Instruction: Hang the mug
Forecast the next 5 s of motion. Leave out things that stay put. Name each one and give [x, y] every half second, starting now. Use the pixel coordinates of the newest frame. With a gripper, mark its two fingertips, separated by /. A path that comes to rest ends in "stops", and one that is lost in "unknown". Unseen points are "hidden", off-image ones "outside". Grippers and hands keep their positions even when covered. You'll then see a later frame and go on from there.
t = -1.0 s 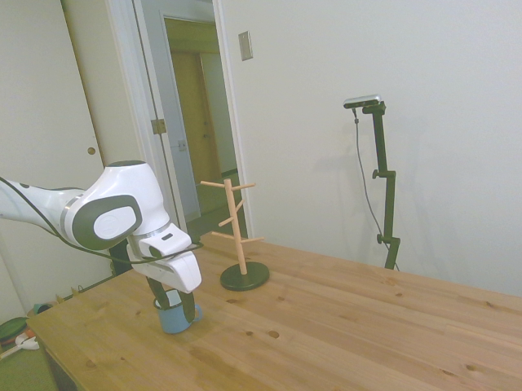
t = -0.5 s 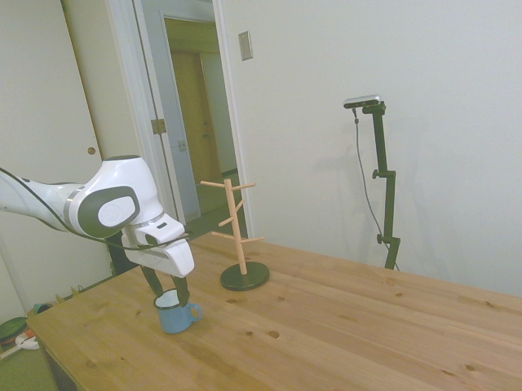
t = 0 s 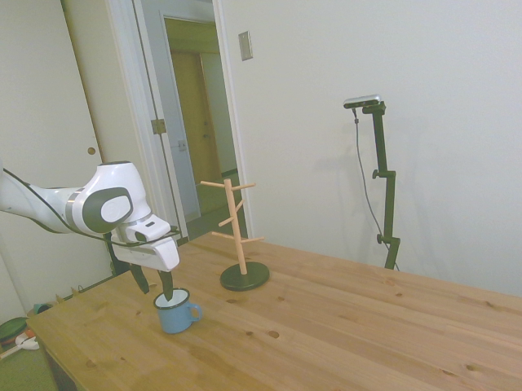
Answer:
blue mug: [176, 311] [175, 312] [176, 312] [176, 313] [179, 314] [177, 319] [176, 283] [188, 247] [202, 230] [208, 225] [206, 222]
gripper: [170, 295]/[149, 289] [165, 309]/[144, 302] [168, 311]/[147, 304] [170, 313]/[152, 308] [167, 314]/[160, 312] [167, 314]/[166, 314] [165, 282]/[165, 282] [176, 242]/[176, 242] [191, 226]/[191, 226] [196, 224]/[196, 224] [194, 221]/[194, 221]

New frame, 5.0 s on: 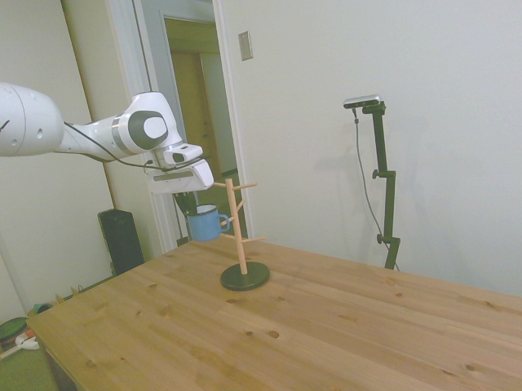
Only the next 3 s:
blue mug: [206, 222] [212, 221] [217, 221] [222, 223] [228, 229] [234, 236] [238, 240]
gripper: [194, 221]/[194, 221] [200, 219]/[200, 219] [205, 217]/[205, 217] [208, 218]/[208, 218] [210, 216]/[208, 217] [207, 214]/[195, 215] [188, 225]/[168, 224]

